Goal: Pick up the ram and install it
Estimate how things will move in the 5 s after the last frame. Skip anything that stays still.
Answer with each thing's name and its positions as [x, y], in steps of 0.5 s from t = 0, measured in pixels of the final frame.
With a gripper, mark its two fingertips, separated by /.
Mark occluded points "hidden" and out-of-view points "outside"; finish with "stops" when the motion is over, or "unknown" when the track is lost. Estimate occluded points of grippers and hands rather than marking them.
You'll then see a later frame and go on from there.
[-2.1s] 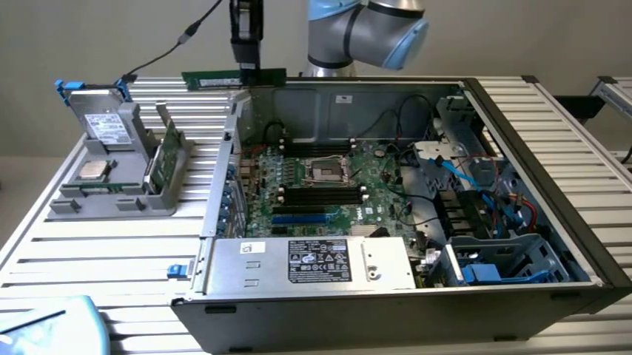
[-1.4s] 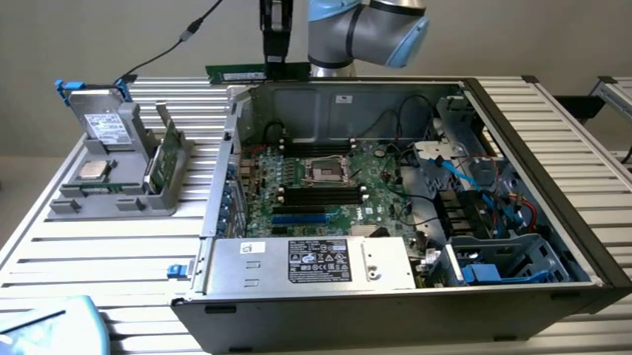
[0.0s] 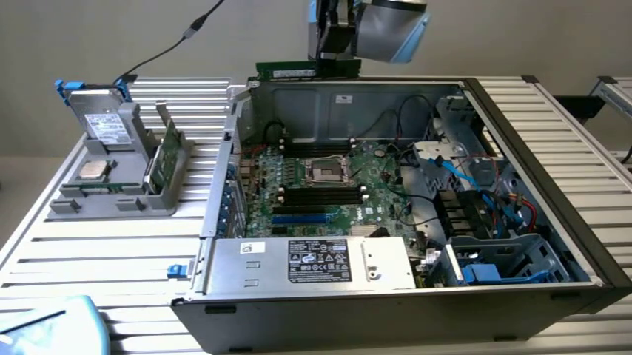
green RAM stick: [308, 70] [319, 71] [324, 73] [326, 76] [329, 79] [332, 81] [335, 85] [337, 91] [335, 94] [333, 98] [331, 102]
gripper: [323, 70]/[323, 72] [336, 71]/[336, 73] [340, 73]/[340, 75] [341, 75]/[341, 77] [341, 77]/[341, 79] [344, 80]/[344, 82] [350, 84]/[351, 86] [351, 90]/[351, 92] [349, 95]/[350, 97] [346, 98]/[346, 100] [344, 102]/[344, 104]

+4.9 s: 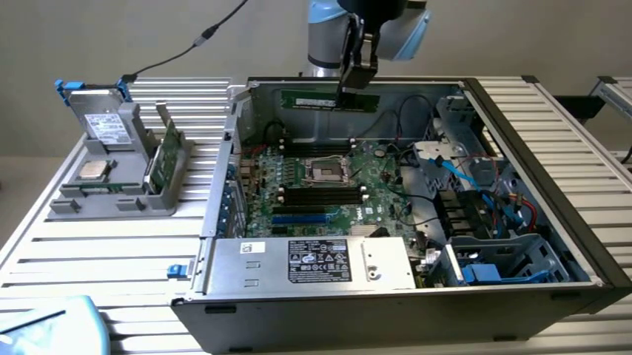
green RAM stick: [331, 102] [330, 105] [330, 109] [330, 115] [330, 115] [330, 115] [330, 115] [328, 120] [328, 124] [327, 128] [327, 132]
gripper: [344, 101]/[344, 103] [344, 104]/[344, 106] [344, 109]/[344, 111] [343, 114]/[343, 116] [343, 115]/[343, 117] [343, 115]/[343, 117] [343, 115]/[343, 117] [342, 118]/[342, 120] [340, 123]/[340, 125] [340, 127]/[340, 129] [340, 130]/[340, 132]

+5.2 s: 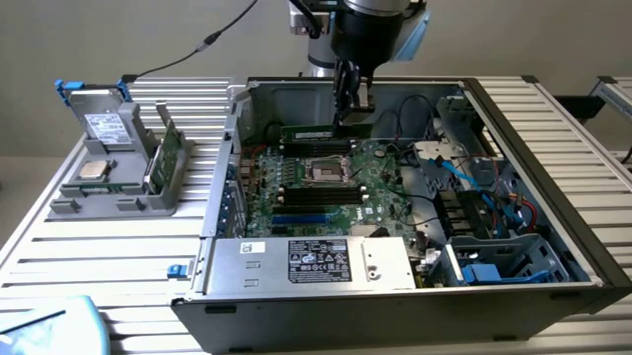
green RAM stick: [327, 133] [327, 135] [327, 137] [327, 140] [327, 144] [326, 147] [326, 151] [326, 155] [325, 159] [325, 163] [325, 167]
gripper: [340, 131]/[340, 133] [340, 133]/[340, 134] [340, 135]/[340, 137] [339, 138]/[340, 140] [339, 142]/[339, 144] [338, 146]/[339, 148] [338, 149]/[338, 151] [337, 154]/[338, 155] [337, 158]/[337, 160] [337, 162]/[337, 164] [337, 166]/[337, 167]

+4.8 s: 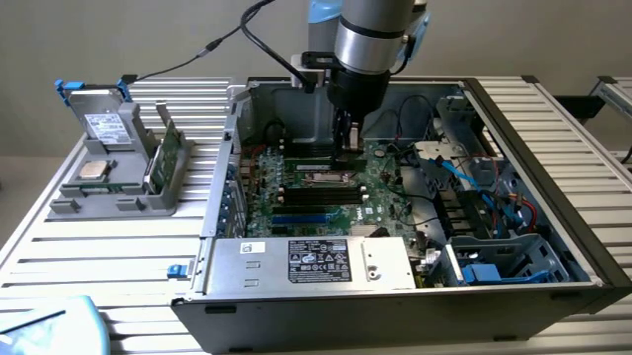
green RAM stick: [325, 166] [325, 169] [325, 173] [324, 177] [324, 181] [324, 184] [324, 187] stops
gripper: [337, 164]/[337, 166] [337, 168]/[337, 170] [336, 172]/[336, 174] [336, 176]/[336, 177] [336, 179]/[336, 181] [336, 183]/[336, 185] stops

